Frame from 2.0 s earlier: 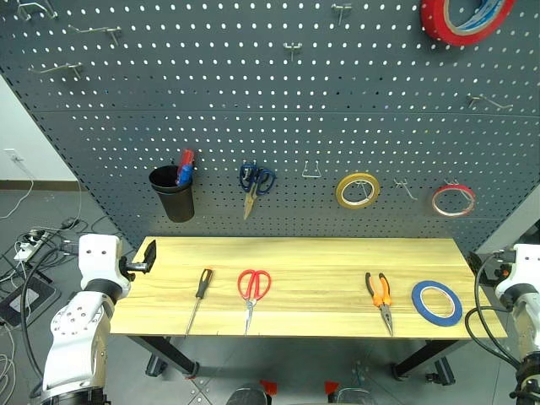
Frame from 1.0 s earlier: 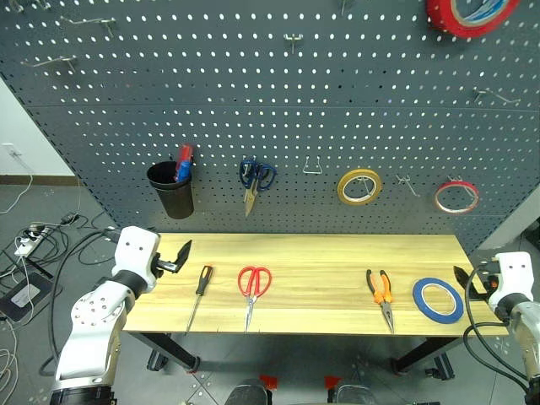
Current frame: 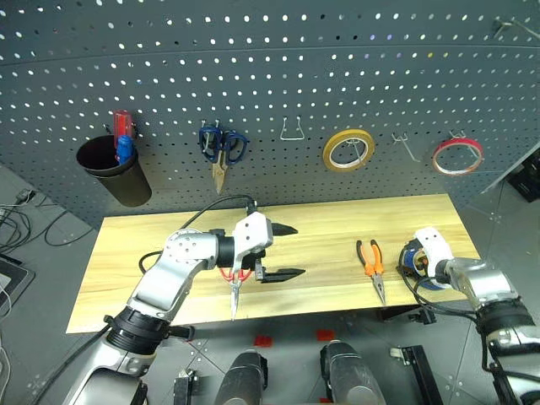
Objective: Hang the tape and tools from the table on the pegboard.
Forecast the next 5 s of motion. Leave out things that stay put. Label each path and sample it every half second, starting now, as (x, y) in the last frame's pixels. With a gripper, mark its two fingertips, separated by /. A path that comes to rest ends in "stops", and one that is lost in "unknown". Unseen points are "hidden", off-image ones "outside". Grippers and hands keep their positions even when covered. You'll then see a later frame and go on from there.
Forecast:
blue tape roll: (425, 264) (432, 259) (424, 175) (402, 156) (403, 153) (393, 151) (391, 159) (383, 155) (399, 157) (400, 155) (393, 156)
orange-handled pliers: (372, 268) (377, 270) (370, 265) (370, 265) (370, 265) (368, 264) (368, 264) (310, 216) (281, 68) (286, 83) (284, 121)
left gripper: (299, 232)/(305, 271) (313, 227)/(321, 267) (315, 187)/(332, 226) (313, 179)/(333, 216) (267, 213)/(278, 246) (274, 216)/(284, 250) (276, 216)/(286, 250) (236, 216)/(257, 241) (222, 191)/(251, 211) (229, 174)/(262, 197) (226, 180)/(258, 198)
right gripper: (402, 266)/(433, 259) (412, 267)/(424, 264) (398, 191)/(409, 187) (391, 174)/(403, 170) (339, 264)/(385, 262) (358, 266)/(382, 265) (364, 266)/(374, 266) (305, 219)/(316, 216) (276, 87)/(288, 84) (281, 106)/(292, 104) (275, 135)/(300, 132)

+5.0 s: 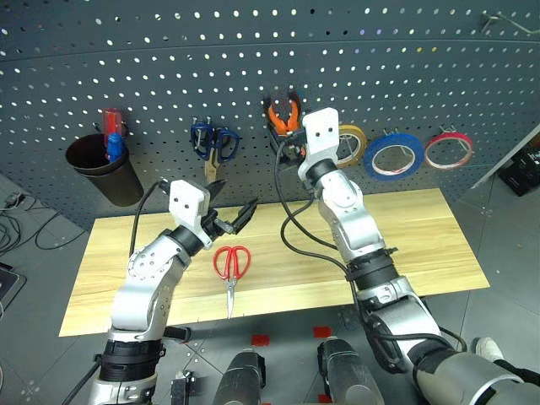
blue tape roll: (393, 156) (398, 157) (397, 158) (408, 160) (409, 160) (408, 159) (406, 158) (402, 157) (408, 159) (407, 157) (401, 158)
red-handled scissors: (232, 274) (233, 274) (235, 273) (239, 273) (235, 273) (230, 235) (225, 197) (221, 170) (223, 170) (219, 162) (221, 157)
left gripper: (226, 180)/(258, 198) (219, 230)/(252, 242) (214, 283)/(247, 289) (220, 280)/(252, 282) (228, 281)/(237, 282) (222, 241)/(230, 243) (216, 201)/(224, 204) (212, 172)/(219, 175) (215, 173)/(228, 178) (161, 233)/(211, 237) (150, 259)/(189, 264)
right gripper: (275, 135)/(300, 132) (280, 192)/(297, 205) (289, 260)/(273, 294) (289, 273)/(276, 310) (292, 267)/(279, 302) (296, 224)/(278, 260) (299, 182)/(277, 219) (300, 147)/(275, 186) (285, 165)/(263, 214) (289, 213)/(271, 257) (264, 234)/(248, 278)

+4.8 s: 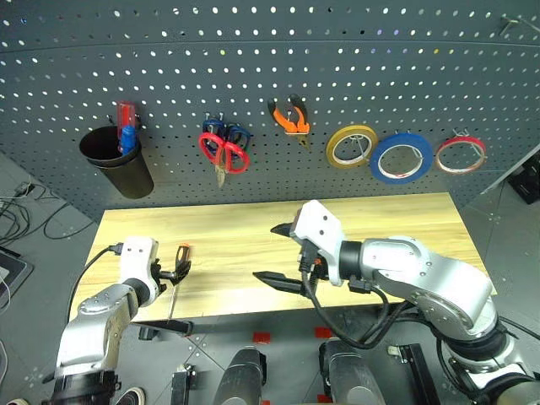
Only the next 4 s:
blue tape roll: (402, 158) (401, 157) (401, 157) (407, 160) (408, 162) hidden hidden (395, 181) (389, 192)
orange-handled pliers: (291, 120) (289, 119) (289, 119) (293, 121) (295, 124) (291, 127) (289, 133) (292, 148) (296, 160)
red-handled scissors: (223, 157) (219, 158) (220, 159) (226, 160) (227, 161) (223, 163) (222, 167) (230, 179) (239, 189)
black and orange screwdriver: (178, 278) (177, 278) (174, 263) (159, 185) (129, 114) (122, 135) (117, 148) hidden (161, 181)
left gripper: (143, 256)/(190, 262) (159, 265)/(188, 267) (169, 251)/(183, 252) (157, 173)/(168, 175) (109, 87)/(132, 90) (68, 75)/(112, 81) (82, 98)/(141, 104) (137, 175)/(194, 178) (132, 225)/(182, 223)
right gripper: (270, 230)/(252, 273) (254, 239)/(242, 285) (263, 220)/(252, 265) (277, 172)/(262, 219) (280, 147)/(263, 194) (281, 135)/(261, 180) (301, 134)/(277, 173) (340, 176)/(340, 192) (356, 224)/(397, 220)

